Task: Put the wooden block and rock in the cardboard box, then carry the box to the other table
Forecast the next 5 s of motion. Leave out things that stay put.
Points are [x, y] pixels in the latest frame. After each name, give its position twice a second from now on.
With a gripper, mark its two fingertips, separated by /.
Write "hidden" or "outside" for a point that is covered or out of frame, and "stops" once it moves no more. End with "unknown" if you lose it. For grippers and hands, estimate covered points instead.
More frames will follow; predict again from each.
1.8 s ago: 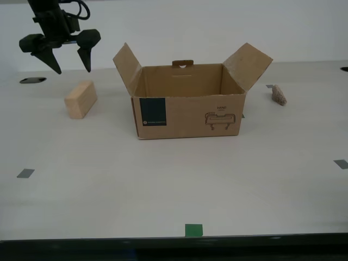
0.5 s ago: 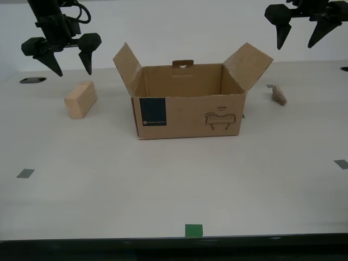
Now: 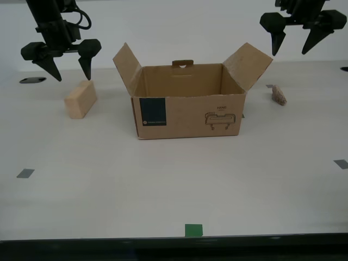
left gripper: [60, 81]/[89, 80] [59, 88]/[89, 88] [60, 89]/[89, 88] [60, 88]/[89, 88] [61, 88]/[89, 87] [62, 87]/[90, 86] [64, 91]/[92, 90] [69, 97]/[96, 96] [69, 101]/[98, 101] [69, 105]/[98, 106] [69, 104]/[95, 107]
right gripper: [273, 55]/[303, 54] [270, 79]/[297, 76] [267, 86]/[293, 84] [266, 88]/[292, 85] [266, 93]/[292, 90] [266, 98]/[292, 94] stops

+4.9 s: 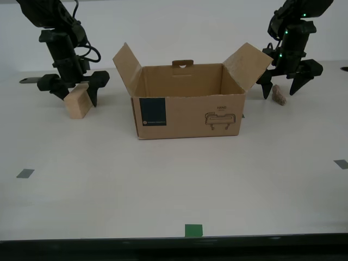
light wooden block: [80, 100] [80, 100] [82, 100] [83, 100] [81, 89] [75, 70] [70, 51] [65, 30] [59, 8] [83, 2] [118, 0]
small brown rock: [279, 95] [279, 95] [279, 95] [280, 95] [283, 82] [287, 59] [292, 36] hidden hidden hidden hidden
left gripper: [69, 104]/[95, 107] [71, 103]/[91, 107] [73, 103]/[92, 107] [74, 103]/[94, 107] [72, 91]/[92, 95] [66, 72]/[88, 76] [61, 52]/[83, 57] [57, 30]/[79, 34] [54, 5]/[76, 8] outside outside
right gripper: [265, 99]/[290, 95] [268, 99]/[288, 96] [270, 98]/[286, 95] [272, 98]/[284, 95] [276, 84]/[286, 81] [280, 61]/[291, 58] [285, 39]/[296, 34] outside outside outside outside

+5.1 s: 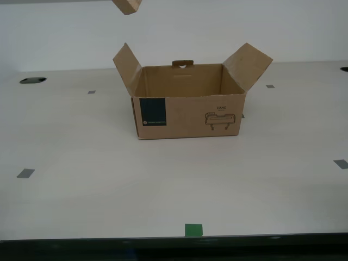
light wooden block: [128, 0] [136, 0] [139, 0] [141, 2] [155, 18] [162, 39] [163, 42] stops
small brown rock: hidden hidden hidden hidden [232, 13] [230, 33] [229, 43] [223, 48] [220, 51] stops
left gripper: outside outside outside outside [156, 21]/[171, 21] [163, 42]/[177, 43] [164, 45]/[178, 47] stops
right gripper: outside outside outside outside [221, 7]/[228, 6] [219, 29]/[226, 28] [218, 39]/[225, 37] [213, 44]/[220, 43] [210, 47]/[217, 45] stops

